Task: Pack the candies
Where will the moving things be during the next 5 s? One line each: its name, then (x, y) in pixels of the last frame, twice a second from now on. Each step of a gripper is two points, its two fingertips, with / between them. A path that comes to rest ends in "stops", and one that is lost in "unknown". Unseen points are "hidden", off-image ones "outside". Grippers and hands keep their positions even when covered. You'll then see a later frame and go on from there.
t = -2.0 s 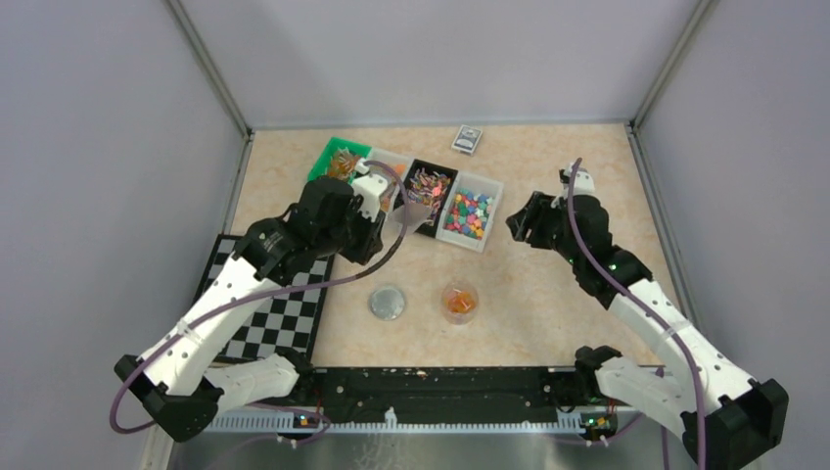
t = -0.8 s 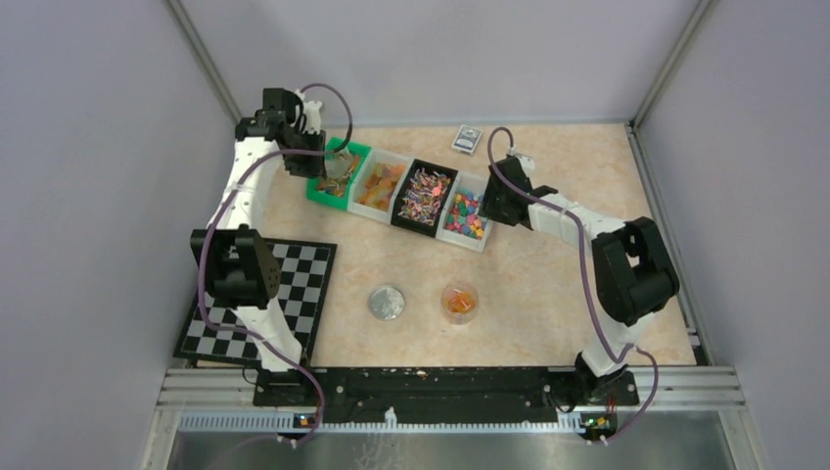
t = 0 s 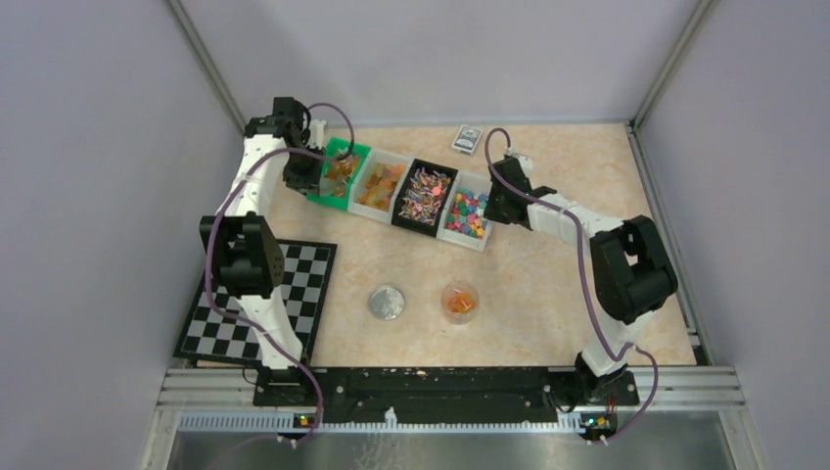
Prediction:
clear plastic scoop: (329, 186) (337, 174) (339, 170) (337, 172) (336, 174) (335, 172) (340, 167) (358, 165) (404, 182) (418, 212) (423, 240)
robot's left gripper: (308, 195)/(316, 196) (321, 202)/(328, 204) (321, 205)/(329, 207) (321, 206)/(329, 207) (319, 208)/(327, 209) (321, 202)/(329, 204) (320, 201)/(329, 203) (332, 198)/(340, 201) (367, 212)/(374, 218) (378, 241)/(384, 247) (381, 264)/(386, 271)
robot's right gripper: (488, 213)/(492, 214) (487, 212)/(491, 213) (487, 211)/(491, 212) (487, 210)/(491, 211) (486, 211)/(490, 211) (482, 213)/(489, 214) (475, 195)/(491, 198) (472, 187)/(499, 192) (480, 187)/(507, 193) (490, 180)/(517, 187) (492, 178)/(519, 184)

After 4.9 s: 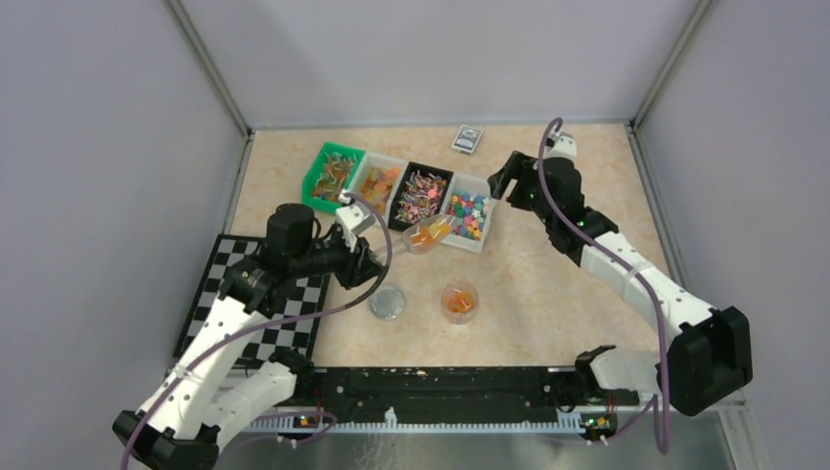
clear plastic scoop: (421, 236) (437, 267) (441, 288) (437, 298) (433, 306) (434, 300) (435, 300) (436, 302) (437, 301) (427, 277) (383, 210)
robot's left gripper: (381, 261)/(386, 268) (393, 286)/(397, 293) (395, 305)/(400, 312) (384, 317)/(389, 323) (387, 319)/(393, 325) (390, 314)/(396, 320) (390, 314)/(395, 320) (392, 314)/(398, 320) (393, 313)/(399, 319) (389, 297)/(395, 303) (346, 221)/(355, 223)
robot's right gripper: (492, 178)/(518, 184) (498, 178)/(525, 183) (504, 180)/(532, 184) (506, 181)/(535, 185) (506, 183)/(534, 186) (505, 186)/(534, 190) (505, 186)/(534, 190) (506, 188)/(534, 192) (506, 191)/(534, 194) (503, 195)/(531, 199) (496, 214)/(518, 218)

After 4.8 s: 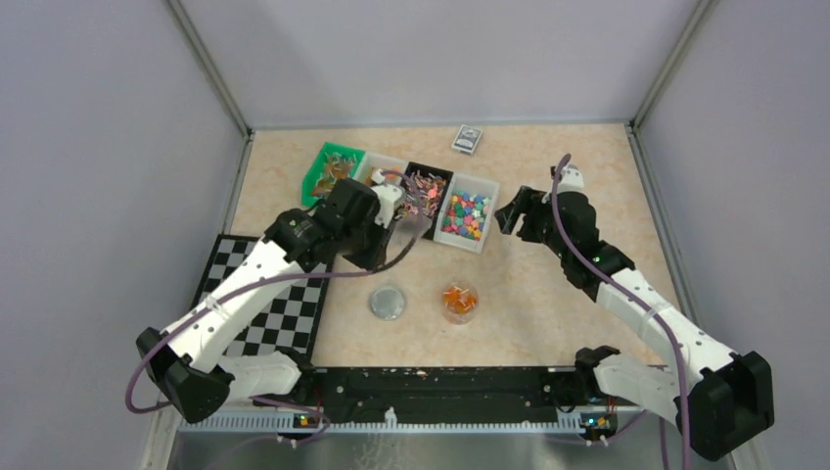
clear plastic scoop: (407, 230) (333, 169) (327, 181) (329, 188) (330, 182) (330, 180) (323, 177) (325, 165) (353, 180) (400, 221) (425, 252)
robot's left gripper: (374, 254)/(382, 259) (317, 197)/(326, 197) (306, 194)/(315, 194) (309, 204)/(318, 204) (314, 208)/(322, 208) (314, 210)/(322, 211) (308, 207)/(316, 207) (308, 210)/(317, 211) (324, 212)/(332, 214) (374, 248)/(381, 254) (379, 277)/(384, 284)
robot's right gripper: (498, 211)/(523, 216) (491, 226)/(509, 227) (488, 234)/(505, 235) (485, 235)/(502, 236) (484, 233)/(501, 234) (483, 233)/(500, 235) (486, 228)/(504, 229) (488, 226)/(506, 226) (491, 225)/(509, 225) (495, 225)/(514, 226) (498, 224)/(517, 224)

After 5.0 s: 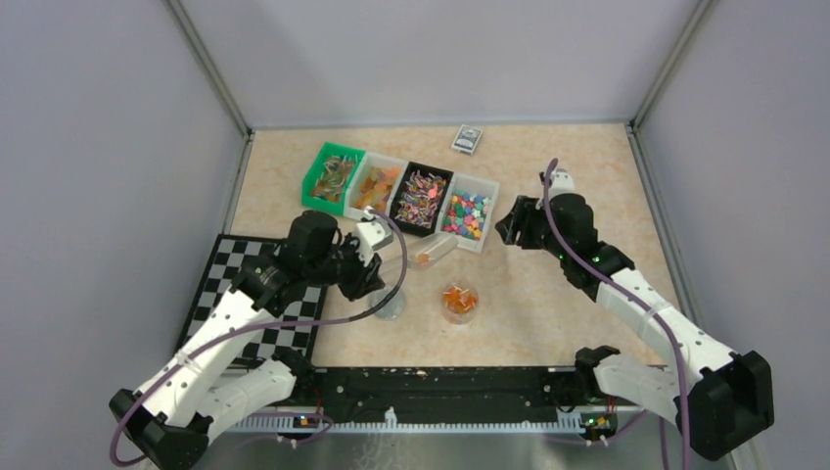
clear plastic scoop: (425, 253) (427, 271) (429, 284) (430, 290) (435, 291) (436, 290) (435, 280) (430, 254) (421, 251) (415, 255) (412, 261)
robot's left gripper: (378, 276)/(383, 284) (377, 285)/(380, 294) (376, 289)/(378, 298) (379, 287)/(381, 296) (388, 286)/(389, 295) (384, 286)/(385, 296) (378, 281)/(379, 291) (380, 258)/(384, 267) (375, 254)/(378, 262) (378, 265)/(379, 273) (375, 260)/(378, 274)
robot's right gripper: (498, 224)/(517, 224) (503, 222)/(524, 223) (503, 224)/(526, 225) (505, 224)/(530, 225) (506, 227)/(532, 229) (507, 228)/(532, 230) (506, 228)/(531, 230) (508, 226)/(533, 228) stops

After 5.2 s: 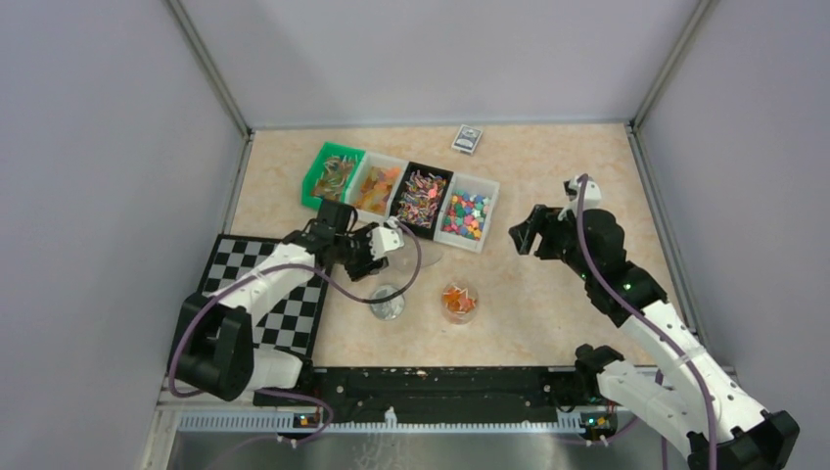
round silver lid: (386, 302) (386, 302) (386, 302) (386, 302) (386, 302) (386, 302) (386, 302) (383, 300) (380, 297) (388, 290) (418, 273)
robot's left gripper: (373, 252)/(378, 272) (362, 207)/(389, 228) (401, 271)/(421, 278) (434, 296)/(444, 298) (442, 298)/(450, 299) (421, 291)/(434, 292) (398, 309)/(411, 310) (403, 316)/(415, 318) (388, 301)/(404, 306) (393, 303)/(399, 305) (412, 291)/(412, 291)
robot's right gripper: (512, 228)/(539, 228) (499, 247)/(517, 246) (484, 284)/(496, 284) (476, 291)/(482, 290) (480, 290)/(480, 289) (482, 290)/(489, 289) (481, 279)/(494, 277) (483, 274)/(497, 272) (485, 270)/(501, 268) (488, 267)/(506, 262) (474, 274)/(497, 265)

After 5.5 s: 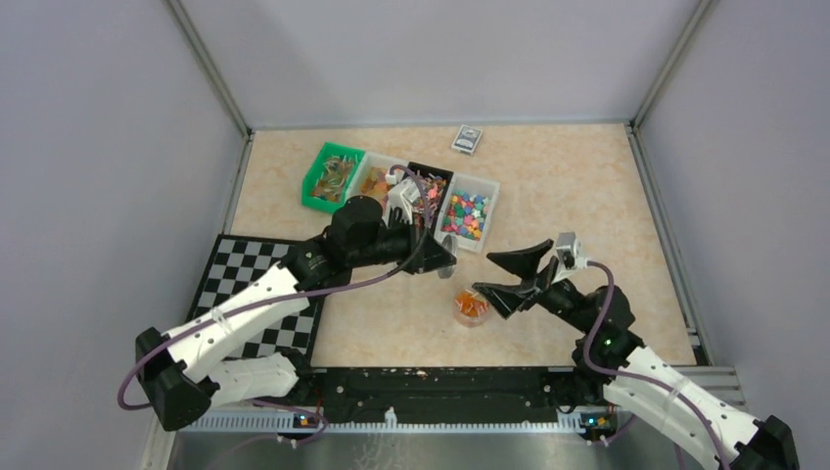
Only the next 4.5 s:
round silver lid: (447, 256) (476, 270) (477, 269) (477, 271) (477, 270) (476, 268) (476, 264) (476, 270) (477, 280) (477, 291)
robot's left gripper: (455, 259)/(455, 259) (477, 274)/(477, 274) (478, 277)/(478, 277) (477, 279)/(477, 279) (476, 277)/(476, 277) (476, 277)/(476, 277) (477, 273)/(477, 273) (462, 260)/(476, 273) (364, 224)/(392, 221) (338, 245)/(371, 252)
robot's right gripper: (474, 281)/(487, 254) (477, 289)/(492, 252) (470, 291)/(483, 252) (469, 295)/(481, 254) (469, 290)/(483, 250) (468, 289)/(482, 249) (467, 283)/(480, 247) (467, 276)/(483, 248) (470, 262)/(497, 252) (465, 292)/(497, 281)

